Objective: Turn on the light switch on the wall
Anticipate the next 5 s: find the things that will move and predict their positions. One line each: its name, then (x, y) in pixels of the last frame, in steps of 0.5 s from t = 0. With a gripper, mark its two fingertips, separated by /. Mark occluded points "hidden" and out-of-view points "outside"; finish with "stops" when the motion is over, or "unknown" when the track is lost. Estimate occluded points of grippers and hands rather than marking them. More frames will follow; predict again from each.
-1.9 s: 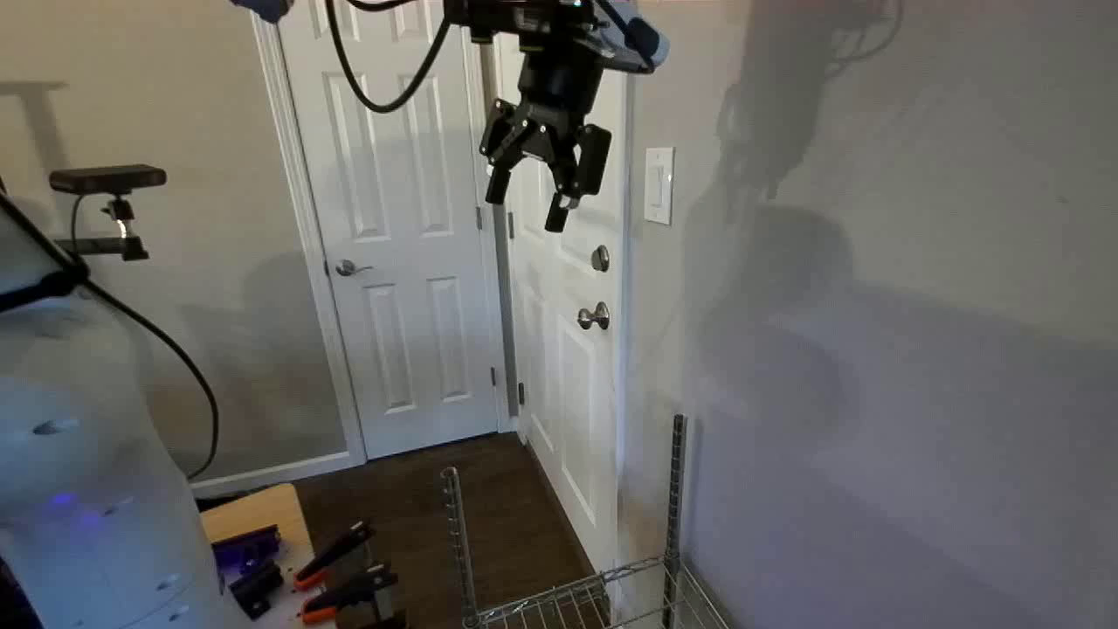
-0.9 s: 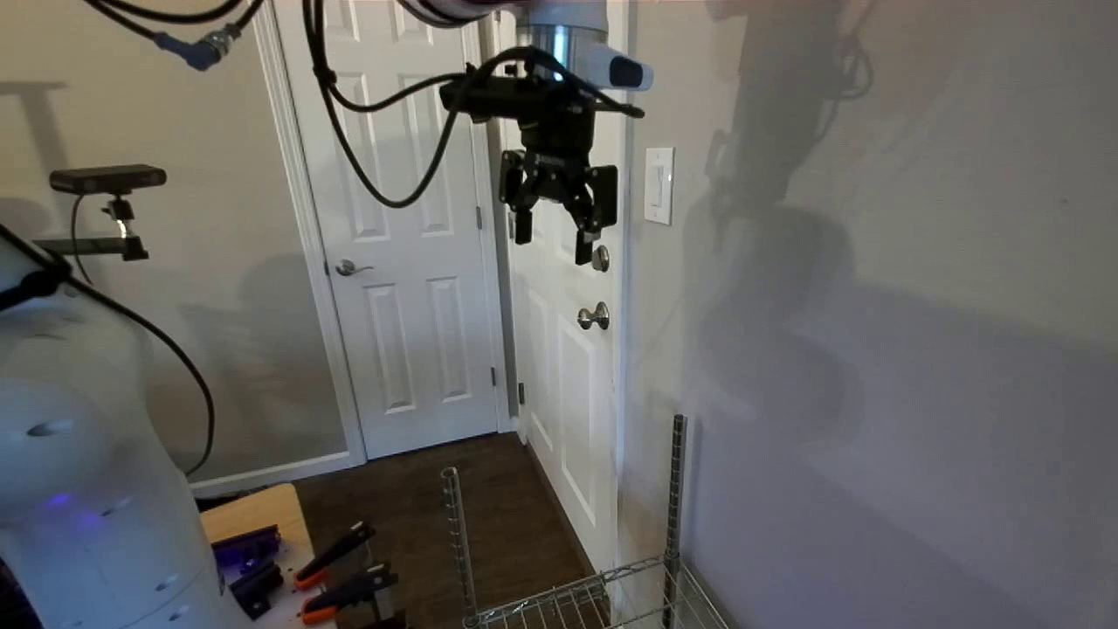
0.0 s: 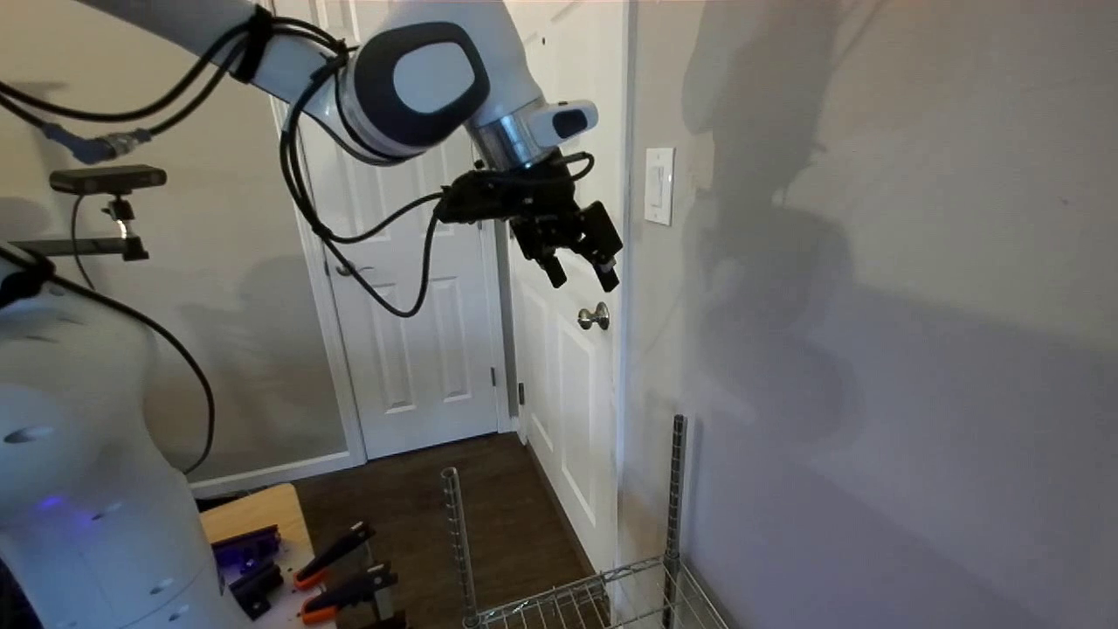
gripper: (609, 288)/(563, 285) (620, 294)/(579, 297) (616, 302)/(576, 305) (619, 300)/(579, 305) (604, 299)/(576, 304) (595, 280)/(574, 280) (601, 253)/(584, 250) (605, 221)/(592, 223) (615, 207)/(605, 210) (615, 206)/(604, 209) (602, 226)/(594, 218)

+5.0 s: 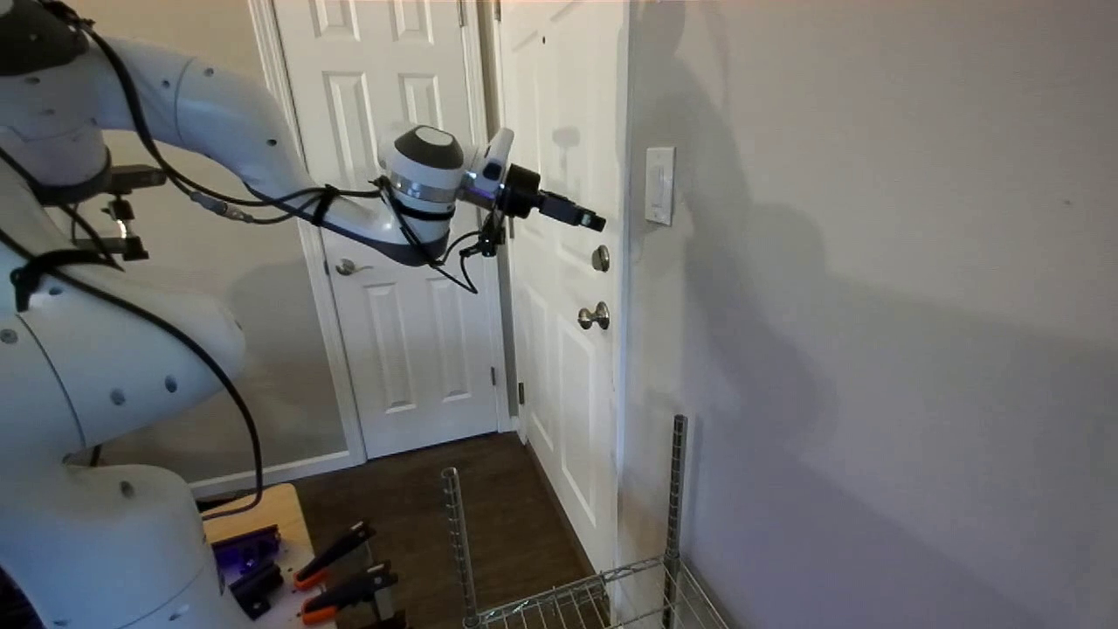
gripper: (602, 226)/(594, 218) (612, 212)/(605, 199) (628, 195)/(620, 183) (642, 187)/(633, 175) (653, 179)/(643, 167) (662, 178)/(652, 164) (657, 184)/(648, 169) (640, 185)/(632, 169) (655, 182)/(648, 166) (663, 184)/(655, 168) (678, 177)/(671, 162)

